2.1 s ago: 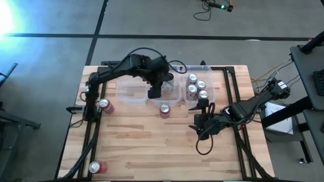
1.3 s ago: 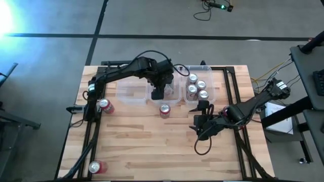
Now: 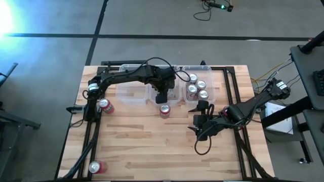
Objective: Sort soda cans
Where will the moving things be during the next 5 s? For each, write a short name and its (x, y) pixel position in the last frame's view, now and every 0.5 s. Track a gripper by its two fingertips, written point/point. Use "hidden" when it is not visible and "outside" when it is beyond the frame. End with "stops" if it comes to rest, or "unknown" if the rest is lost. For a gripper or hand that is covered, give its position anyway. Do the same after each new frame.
robot's left gripper: (165, 87)/(165, 94) (165, 87)/(164, 95) (168, 84)/(165, 92) (166, 86)/(163, 94) (166, 88)/(163, 95) (167, 86)/(163, 94) (167, 82)/(164, 92) (162, 93)/(159, 103) (151, 118)/(149, 129) (149, 125)/(150, 135) (148, 126)/(149, 135)
robot's right gripper: (188, 126)/(189, 112) (188, 126)/(189, 112) (188, 126)/(189, 112) (188, 126)/(189, 112) (188, 126)/(189, 112) (188, 126)/(189, 113) (188, 127)/(189, 113) (184, 123)/(187, 109) (179, 129)/(182, 117) (169, 124)/(174, 113) (164, 122)/(170, 112)

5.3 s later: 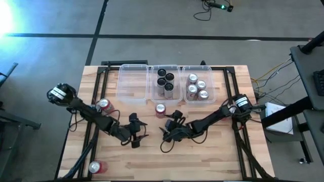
red soda can: (160, 111) (159, 112) (156, 114) (153, 116) (152, 117) (151, 117) (147, 108) (142, 98) (136, 87) (132, 77) hidden
robot's left gripper: (148, 126)/(149, 135) (145, 123)/(146, 132) (144, 122)/(145, 131) (143, 113)/(146, 124) (144, 112)/(146, 123) (151, 110)/(152, 122) (151, 112)/(153, 121) (145, 112)/(146, 122) (131, 81)/(136, 91) (125, 70)/(132, 77) (130, 70)/(137, 76)
robot's right gripper: (159, 126)/(165, 115) (162, 119)/(169, 109) (155, 124)/(160, 113) (155, 128)/(157, 117) (155, 130)/(157, 118) (156, 131)/(158, 119) stops

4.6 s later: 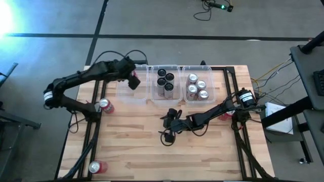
red soda can: (132, 75) hidden hidden (138, 79) stops
robot's left gripper: (127, 71)/(134, 77) (130, 71)/(137, 77) (131, 73)/(138, 78) (134, 76)/(141, 80) (135, 74)/(142, 78) (135, 73)/(143, 79) (131, 75)/(139, 80) (114, 89)/(121, 95) (102, 95)/(110, 102) (100, 101)/(108, 107) (101, 99)/(110, 105)

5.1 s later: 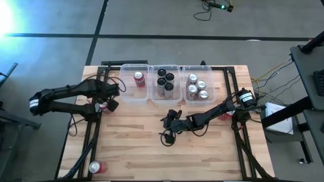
red soda can: (106, 107) (105, 107) (105, 108) (104, 107) (111, 100) (120, 91) (129, 83) (132, 82) stops
robot's left gripper: (101, 98)/(110, 105) (100, 101)/(108, 108) (101, 105)/(107, 113) (101, 105)/(107, 112) (107, 96)/(112, 103) (110, 78)/(115, 86) (122, 77)/(126, 86) (125, 76)/(127, 85) (127, 77)/(128, 86) (128, 78)/(130, 86) (128, 81)/(130, 89)

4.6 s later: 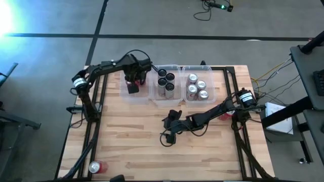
robot's left gripper: (128, 78)/(130, 86) (129, 80)/(131, 88) (128, 79)/(130, 88) (123, 80)/(126, 90) (122, 78)/(125, 89) (127, 82)/(130, 92) (126, 82)/(130, 92) (119, 84)/(122, 95) (119, 83)/(122, 94) (116, 85)/(118, 97) (118, 85)/(121, 96)

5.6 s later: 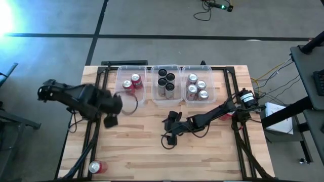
red soda can: (98, 167) hidden hidden (98, 167) hidden (98, 167) (98, 167) (99, 168) (105, 157) (118, 128) (131, 100)
robot's left gripper: (114, 105)/(117, 117) (106, 138)/(109, 151) (101, 162)/(105, 177) (99, 169)/outside (93, 163)/(97, 177) (93, 162)/(98, 175) (94, 161)/(99, 174) (95, 164)/(99, 177) (97, 167)/(100, 177) (121, 131)/(124, 141) (131, 88)/(135, 97)

